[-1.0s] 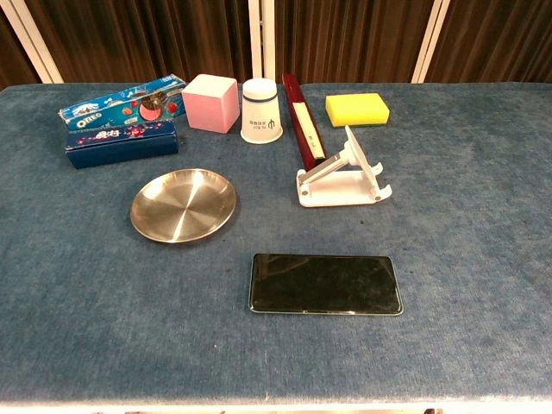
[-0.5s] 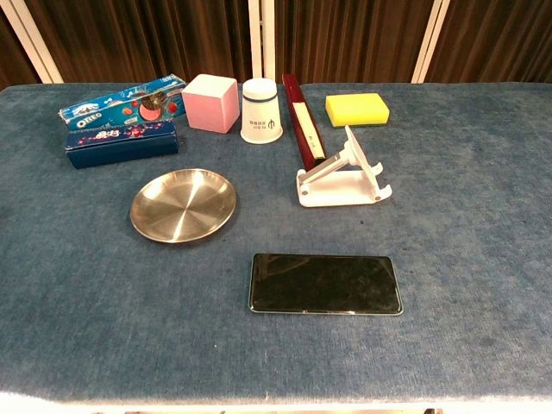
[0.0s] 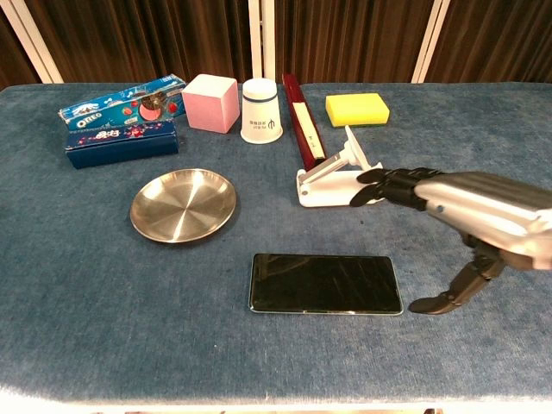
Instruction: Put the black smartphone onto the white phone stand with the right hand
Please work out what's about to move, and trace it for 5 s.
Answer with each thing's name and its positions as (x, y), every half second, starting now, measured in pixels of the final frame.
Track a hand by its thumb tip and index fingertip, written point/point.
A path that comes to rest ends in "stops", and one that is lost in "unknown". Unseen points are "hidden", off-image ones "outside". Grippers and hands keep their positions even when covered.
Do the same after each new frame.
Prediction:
black smartphone: (325, 284) (325, 284) (325, 284) (321, 281) (307, 273) (298, 270) (331, 179) (374, 89) (351, 92) (347, 99) (355, 111)
right robot hand: (412, 307)/(353, 203) (343, 326)/(297, 236) (315, 325)/(282, 249) (307, 318)/(278, 249) (297, 310)/(266, 237) (290, 308)/(254, 234) (332, 223)/(285, 132) (372, 120)/(337, 41) (347, 117)/(322, 48) (341, 120)/(320, 56) (347, 129)/(329, 70)

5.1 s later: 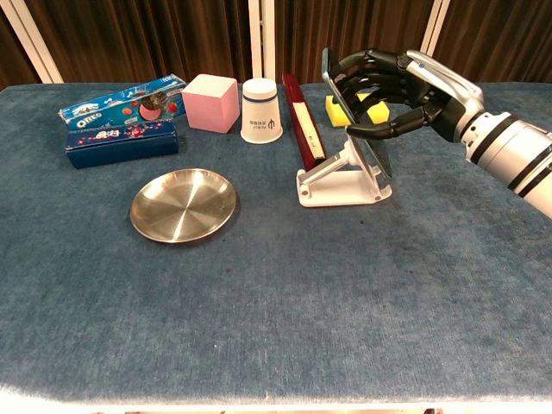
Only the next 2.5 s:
black smartphone: (356, 114) (352, 121) (351, 128) (354, 135) stops
right robot hand: (348, 130)/(331, 73) (344, 136)/(326, 79) (345, 144)/(329, 82) (362, 144)/(346, 59) (409, 128)/(389, 44) outside

